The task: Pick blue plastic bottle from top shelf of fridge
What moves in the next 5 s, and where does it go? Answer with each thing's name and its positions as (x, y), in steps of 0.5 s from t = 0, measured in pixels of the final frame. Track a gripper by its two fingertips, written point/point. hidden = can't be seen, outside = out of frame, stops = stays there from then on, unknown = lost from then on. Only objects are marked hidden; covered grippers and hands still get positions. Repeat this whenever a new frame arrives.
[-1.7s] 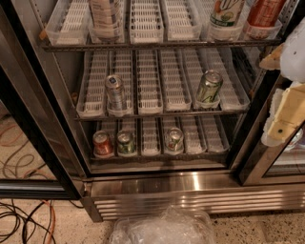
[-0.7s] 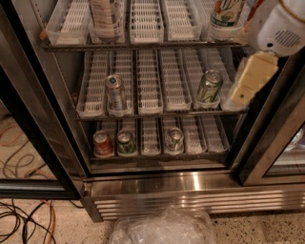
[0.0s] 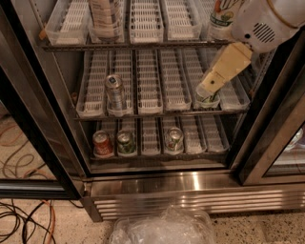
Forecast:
robot gripper: (200, 93)/(223, 35) (191, 88)/(218, 27) (166, 82)/(199, 26) (133, 77)/(175, 28) (100, 71)/(143, 28) (87, 58)/(127, 18) (82, 55)/(120, 14) (81, 55)/(119, 14) (79, 51)/(118, 12) (77, 48)/(117, 10) (77, 48)/(117, 10)

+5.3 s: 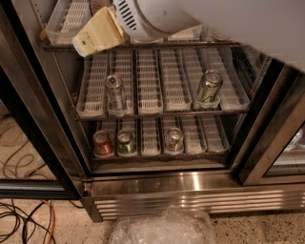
robot gripper: (77, 48)/(117, 10) (68, 41)/(111, 7) (65, 39)/(109, 6) (65, 38)/(109, 5) (64, 34)/(111, 4) (75, 38)/(129, 11) (88, 25)/(145, 7) (77, 12)/(139, 1) (61, 12)/(126, 2) (62, 0)/(129, 0) (62, 1)/(130, 0)

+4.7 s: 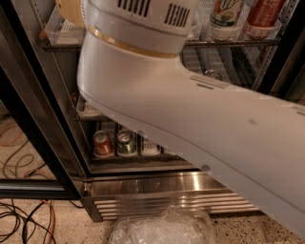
robot gripper: (59, 0)/(126, 0) (63, 2)/(132, 0) (74, 6)/(142, 8) (85, 8)/(151, 14) (88, 5)/(153, 9) (92, 1)/(156, 4) (94, 0)/(157, 1) (94, 0)/(157, 0) (93, 0)/(155, 0) (93, 0)/(141, 0) (93, 0)/(128, 0)

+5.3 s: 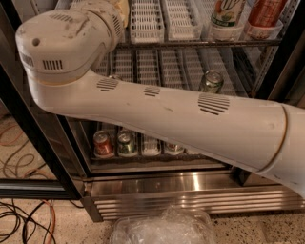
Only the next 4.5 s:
tea bottle with blue label: hidden hidden hidden hidden hidden (76, 10) (80, 20) (106, 25) (133, 30) (144, 40)
robot gripper: (93, 0)/(125, 0) (91, 0)/(122, 0) (85, 0)/(118, 0) (73, 0)/(109, 0) (67, 0)/(107, 0) (60, 10)/(100, 6) (57, 32)/(104, 21) (85, 38)/(128, 27) (113, 43)/(153, 33) (121, 52)/(162, 43)

